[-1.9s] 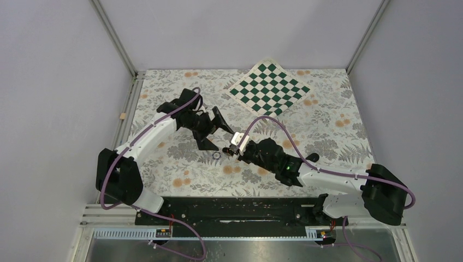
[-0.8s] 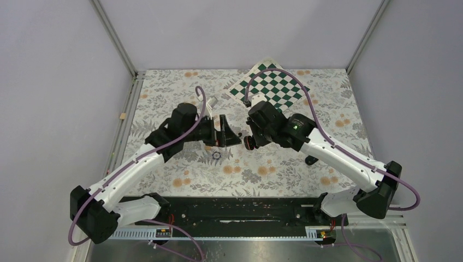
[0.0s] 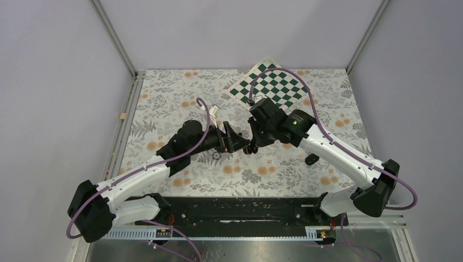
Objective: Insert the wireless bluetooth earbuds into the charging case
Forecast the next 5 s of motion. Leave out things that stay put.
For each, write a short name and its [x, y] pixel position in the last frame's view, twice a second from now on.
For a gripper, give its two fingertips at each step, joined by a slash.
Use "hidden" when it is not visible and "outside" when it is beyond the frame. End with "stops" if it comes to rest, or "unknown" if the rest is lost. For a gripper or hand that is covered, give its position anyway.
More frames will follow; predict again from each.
black charging case: [250, 148] [250, 145] [250, 145] [250, 146] [249, 145] [249, 138] stops
robot's left gripper: [239, 141]/[250, 142] [240, 145]/[249, 147] [244, 148]/[250, 149] [245, 149]/[248, 149] [244, 150]/[248, 149] [247, 142]/[248, 141] stops
robot's right gripper: [254, 142]/[256, 141] [254, 140]/[256, 140] [253, 141]/[255, 140] [251, 141]/[256, 140] [251, 137]/[264, 135] [254, 134]/[257, 136] [255, 126]/[253, 129] [255, 133]/[255, 135] [248, 141]/[256, 140] [245, 142]/[255, 140] [255, 139]/[265, 138]

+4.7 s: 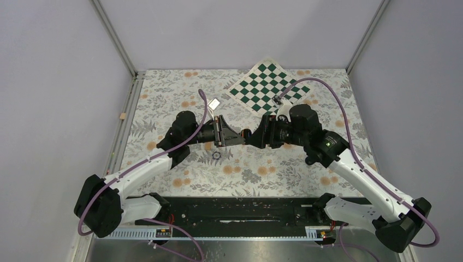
robot's left gripper: [245, 141]/[247, 140] [244, 140]/[246, 139] [245, 138]/[246, 137] [246, 138]/[247, 138] [247, 137]/[247, 137] [247, 137]/[247, 137] [246, 137]/[247, 136] [246, 136]/[247, 136] [246, 136]/[247, 136] [245, 138]/[248, 136] [226, 130]/[235, 129]
robot's right gripper: [247, 140]/[256, 139] [253, 138]/[263, 137] [253, 132]/[257, 134] [255, 127]/[253, 129] [255, 131]/[251, 133] [254, 132]/[250, 134] [252, 131]/[249, 133] [251, 131]/[250, 132] [251, 131]/[249, 132] [250, 133]/[249, 134] [255, 136]/[256, 137]

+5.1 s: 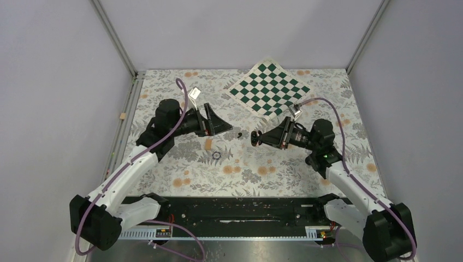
black charging case: [256, 138] [264, 144] [267, 146] [267, 146] [267, 146] [267, 146] [266, 143] [263, 136] [264, 126] [265, 120] [265, 118]
small black earbud: [239, 135] [239, 135] [239, 135] [239, 135] [239, 135] [239, 135] [242, 126] [248, 105] [252, 108] [256, 109] [260, 112]
robot's left gripper: [221, 128]/[233, 127] [225, 138]/[235, 139] [234, 131]/[240, 132] [236, 134]/[241, 135] [238, 133]/[243, 134] [239, 134]/[242, 134] [239, 123]/[242, 124] [245, 102]/[248, 102] [251, 107]/[253, 107] [256, 106]/[257, 107] [259, 110]/[261, 111]
robot's right gripper: [258, 137]/[259, 138] [268, 143]/[269, 144] [268, 145]/[270, 147] [268, 145]/[270, 147] [268, 145]/[270, 147] [268, 145]/[270, 147] [268, 145]/[270, 146] [266, 134]/[266, 137] [267, 124]/[267, 126] [269, 118]/[268, 121] [267, 115]/[265, 118]

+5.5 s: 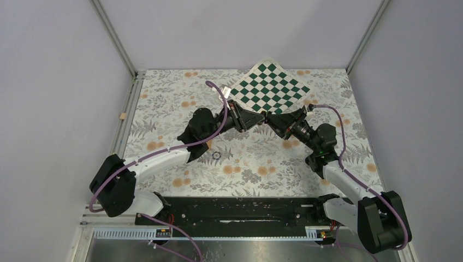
black charging case: [265, 117] [263, 122] [260, 126] [258, 131] stops
small black earbud: [263, 116] [261, 120] [260, 125] [258, 129] stops
robot's left gripper: [262, 115]/[264, 116] [262, 116]/[264, 117] [263, 121]/[265, 122] [261, 128]/[262, 130] [259, 132]/[260, 134] [255, 130]/[256, 133] [255, 128]/[256, 130] stops
robot's right gripper: [267, 115]/[266, 118] [267, 116]/[266, 119] [263, 122]/[262, 125] [260, 127]/[259, 131] stops

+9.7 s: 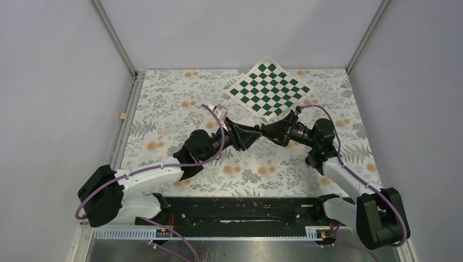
black charging case: [259, 131] [259, 131] [258, 132] [256, 131] [253, 128] [247, 129] [246, 129] [246, 131] [246, 135] [246, 139] [250, 147]
small black earbud: [257, 128] [257, 128] [255, 130] [253, 129] [251, 126] [245, 127] [244, 126] hidden hidden hidden hidden
robot's left gripper: [256, 129]/[261, 133] [252, 127]/[260, 132] [241, 124]/[256, 132] [220, 115]/[231, 117] [241, 127]/[239, 125] [245, 128]/[239, 127] [245, 129]/[239, 127] [245, 129]/[241, 127] [244, 131]/[241, 129] [232, 123]/[240, 124] [219, 130]/[233, 130]
robot's right gripper: [261, 128]/[260, 131] [261, 128]/[260, 131] [260, 129]/[260, 133] [260, 128]/[258, 131] [258, 125]/[256, 128] [252, 125]/[250, 128] [251, 126]/[249, 129] [249, 128]/[248, 130] [249, 133]/[249, 135] [249, 138]/[250, 140] [253, 149]/[255, 151]

